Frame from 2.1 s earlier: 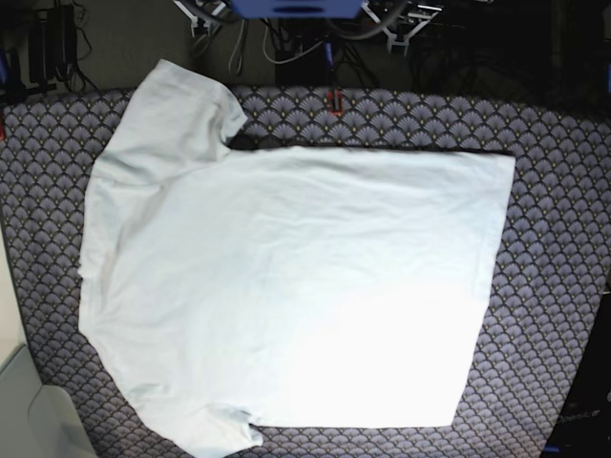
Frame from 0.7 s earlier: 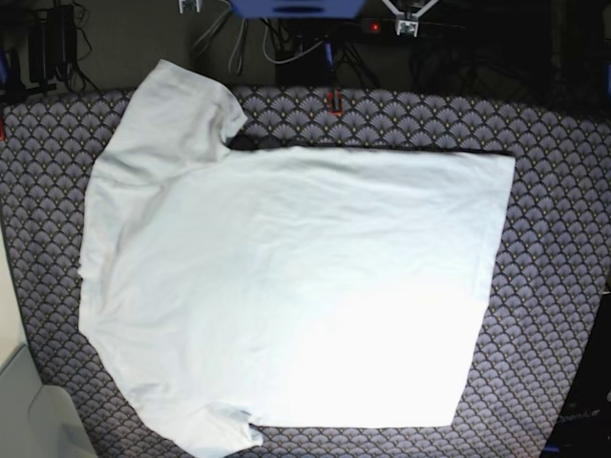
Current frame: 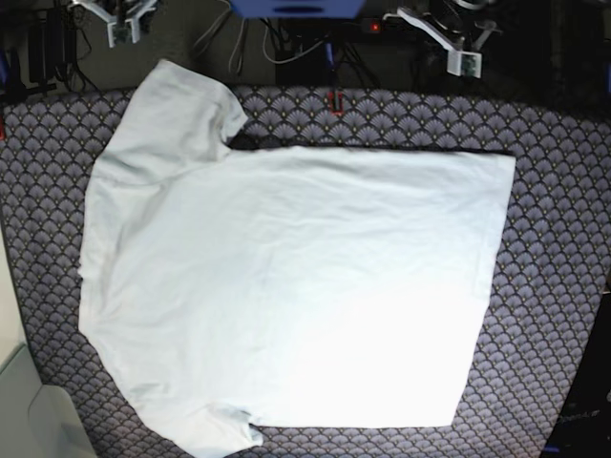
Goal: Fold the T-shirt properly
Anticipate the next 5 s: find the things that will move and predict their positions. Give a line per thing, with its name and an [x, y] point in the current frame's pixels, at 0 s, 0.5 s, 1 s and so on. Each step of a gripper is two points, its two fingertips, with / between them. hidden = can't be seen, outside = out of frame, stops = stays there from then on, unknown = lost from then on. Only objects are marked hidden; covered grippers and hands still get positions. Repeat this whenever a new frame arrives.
white T-shirt: [279, 272] [279, 272] [279, 272] [279, 272] [279, 272] [279, 272] [279, 272] [278, 272] [277, 275] [275, 291] [272, 306]
robot's left gripper: [414, 59]/[414, 59] [484, 119]/[462, 120] [495, 130]/[461, 131] [535, 146]/[502, 150] [542, 151]/[509, 156] [542, 151]/[512, 159] [533, 170]/[506, 182] [509, 170]/[481, 179] [495, 172]/[492, 173] [494, 205]/[490, 206] [490, 260]/[487, 261]
robot's right gripper: [147, 31]/[145, 31] [144, 105]/[124, 108] [117, 147]/[93, 151] [133, 119]/[111, 120] [155, 112]/[134, 116] [148, 114]/[146, 114] [146, 113]/[144, 114] [143, 113]/[142, 113] [134, 123]/[132, 123] [119, 168]/[117, 168] [114, 236]/[112, 236]

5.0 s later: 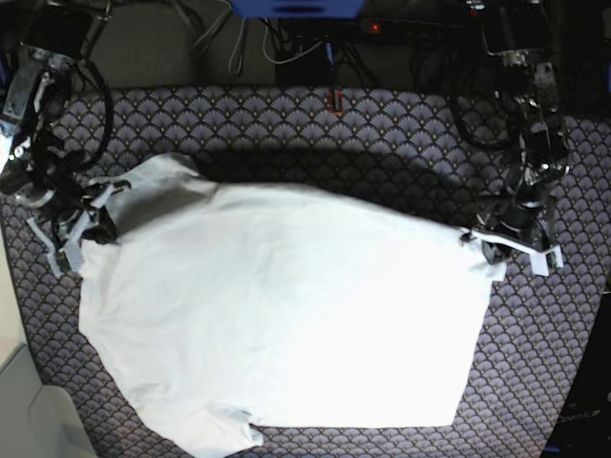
white T-shirt: [272, 306] [276, 327] [277, 336] stops
robot's left gripper: [490, 260]/[487, 261] [485, 283]/[482, 284] [484, 329]/[481, 331] [481, 337]/[478, 339] [497, 314]/[463, 337] [499, 279]/[459, 307] [498, 275]/[459, 304] [499, 276]/[461, 305] [499, 275]/[460, 304] [468, 287]/[455, 294] [463, 286]/[459, 288]
robot's right gripper: [114, 236]/[112, 236] [117, 299]/[116, 300] [128, 325]/[126, 325] [125, 334]/[123, 335] [135, 316]/[120, 321] [112, 297]/[92, 305] [115, 271]/[95, 280] [88, 267]/[68, 275] [88, 266]/[69, 274] [94, 265]/[74, 273] [100, 249]/[81, 256]

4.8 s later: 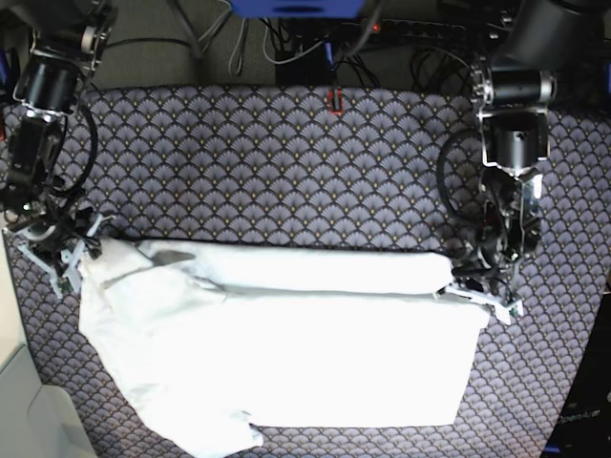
white T-shirt: [276, 337] [276, 336] [275, 334] [276, 318] [282, 275] [288, 238] [291, 227] stops
robot's left gripper: [462, 288]/[458, 290] [463, 286]/[459, 288] [465, 281]/[461, 283] [469, 264]/[466, 266] [492, 201]/[488, 202] [506, 153]/[502, 154] [507, 149]/[502, 151] [533, 152]/[489, 162] [574, 243]/[534, 265] [535, 304]/[497, 325] [540, 300]/[504, 323]
robot's right gripper: [100, 251]/[81, 257] [106, 244]/[87, 250] [103, 242]/[97, 243] [94, 217]/[92, 218] [88, 174]/[86, 175] [94, 124]/[92, 125] [96, 116]/[93, 118] [67, 118]/[40, 130] [68, 243]/[40, 257] [131, 322]/[107, 332] [155, 313]/[133, 323]

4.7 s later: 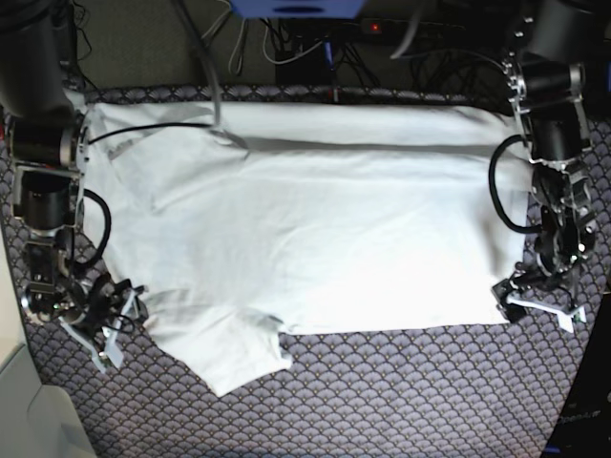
white T-shirt: [291, 226] [291, 226] [291, 226] [291, 226] [291, 226] [291, 226] [291, 226] [292, 225] [293, 220] [292, 211] [292, 202]
robot's left gripper: [540, 294]/[503, 316] [540, 298]/[503, 321] [540, 290]/[503, 313] [547, 300]/[510, 322] [524, 310]/[485, 328] [514, 301]/[476, 318] [497, 305]/[495, 307] [494, 302]/[492, 303] [516, 305]/[514, 306] [519, 290]/[516, 292] [511, 273]/[509, 274]
robot's right gripper: [143, 313]/[121, 322] [155, 316]/[133, 326] [154, 300]/[132, 306] [152, 301]/[150, 302] [152, 299]/[150, 300] [152, 299]/[150, 299] [151, 303]/[149, 303] [137, 305]/[135, 306] [133, 292]/[130, 293] [128, 278]/[126, 280] [126, 251]/[123, 252]

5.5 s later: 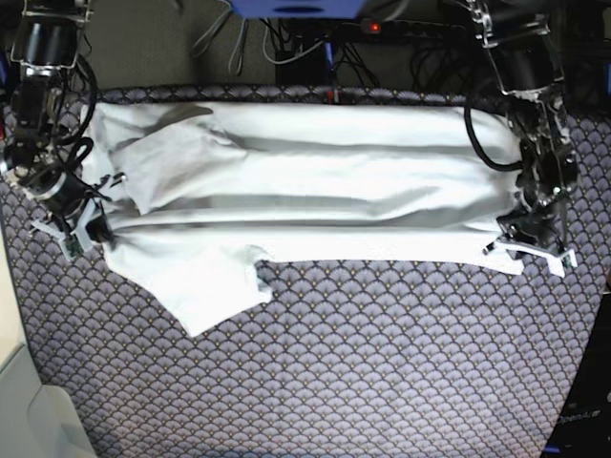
white T-shirt: [291, 191] [291, 187] [290, 182] [288, 177] [288, 174] stops
robot's left gripper: [515, 256]/[513, 257] [529, 251]/[527, 253] [530, 242]/[528, 243] [525, 214]/[523, 215] [524, 211]/[522, 212] [524, 207]/[513, 214] [521, 197]/[506, 206] [534, 190]/[503, 206] [537, 190]/[500, 210] [544, 201]/[507, 220] [544, 200]/[506, 218]
robot's right gripper: [109, 237]/[106, 238] [112, 233]/[110, 235] [112, 218]/[110, 220] [117, 193]/[114, 195] [120, 174]/[118, 175] [123, 169]/[108, 178] [96, 184]/[69, 196] [84, 185]/[57, 195] [82, 194]/[54, 205] [75, 168]/[48, 179] [105, 245]/[76, 260]

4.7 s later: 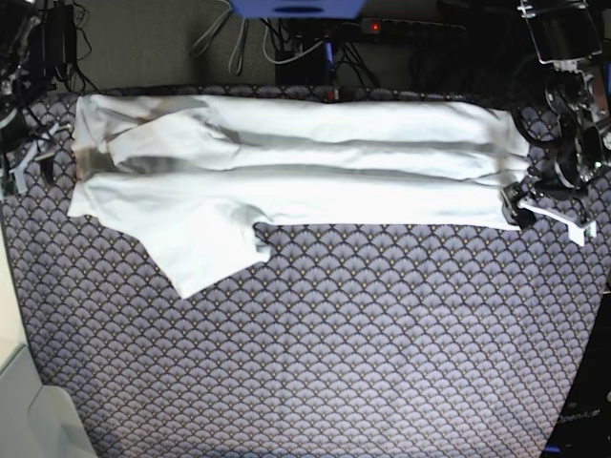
white T-shirt: [284, 171] [284, 171] [284, 172] [283, 173] [283, 175] [291, 166] [295, 161] stops
robot's left gripper: [543, 201]/[507, 220] [543, 197]/[504, 213] [560, 172]/[525, 194] [560, 166]/[524, 187] [554, 164]/[518, 186] [555, 164]/[520, 187] [553, 168]/[519, 191] [548, 174]/[511, 191] [547, 172]/[510, 189] [545, 172]/[508, 189] [519, 173]/[481, 188]
robot's right gripper: [52, 180]/[25, 189] [149, 271]/[122, 288] [182, 276]/[159, 290] [193, 270]/[170, 282] [173, 288]/[171, 289] [137, 239]/[135, 240] [121, 181]/[119, 183] [136, 168]/[134, 169] [142, 146]/[140, 147] [150, 141]/[133, 150] [150, 141]/[133, 150]

